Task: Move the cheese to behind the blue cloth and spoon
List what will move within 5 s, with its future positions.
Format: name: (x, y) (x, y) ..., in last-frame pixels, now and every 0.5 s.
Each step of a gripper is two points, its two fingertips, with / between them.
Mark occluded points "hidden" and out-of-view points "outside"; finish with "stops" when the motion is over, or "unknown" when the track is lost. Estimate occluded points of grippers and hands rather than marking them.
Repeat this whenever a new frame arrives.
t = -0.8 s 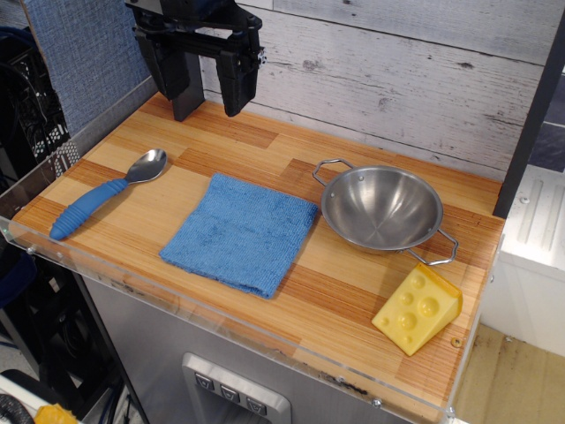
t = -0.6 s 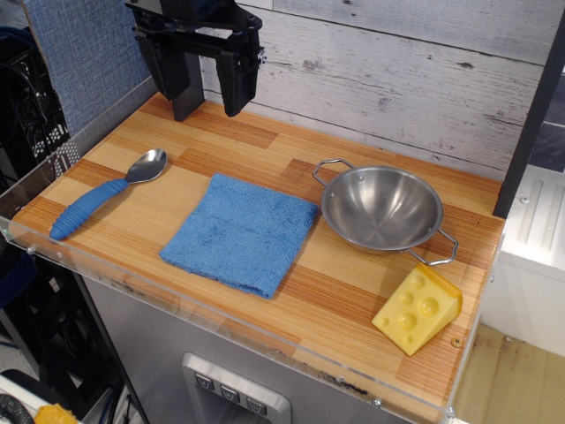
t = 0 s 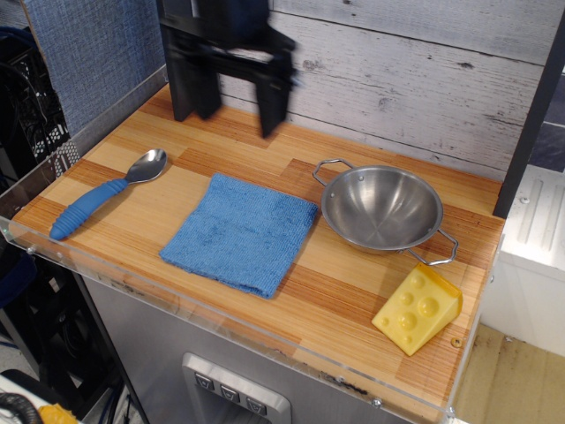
yellow cheese wedge: (418, 308) (418, 308) (418, 308) (423, 302) (425, 300) (425, 300) (420, 299) (394, 276) (338, 172) (273, 104) (238, 121)
black robot gripper: (207, 117)/(267, 136) (330, 229)/(398, 270) (383, 291)/(453, 339) (403, 307)/(472, 353) (388, 280)/(455, 323) (381, 298)/(444, 340) (387, 294)/(445, 331) (366, 265)/(424, 305) (312, 166)/(369, 195) (248, 105)/(299, 123) (216, 118)/(263, 137)

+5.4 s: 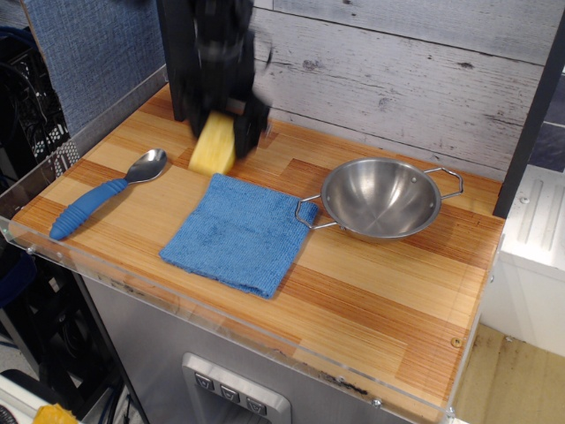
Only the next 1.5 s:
black robot gripper: (198, 137)/(241, 158) (192, 143)/(234, 160) (189, 118)/(236, 132) (187, 94)/(238, 105)

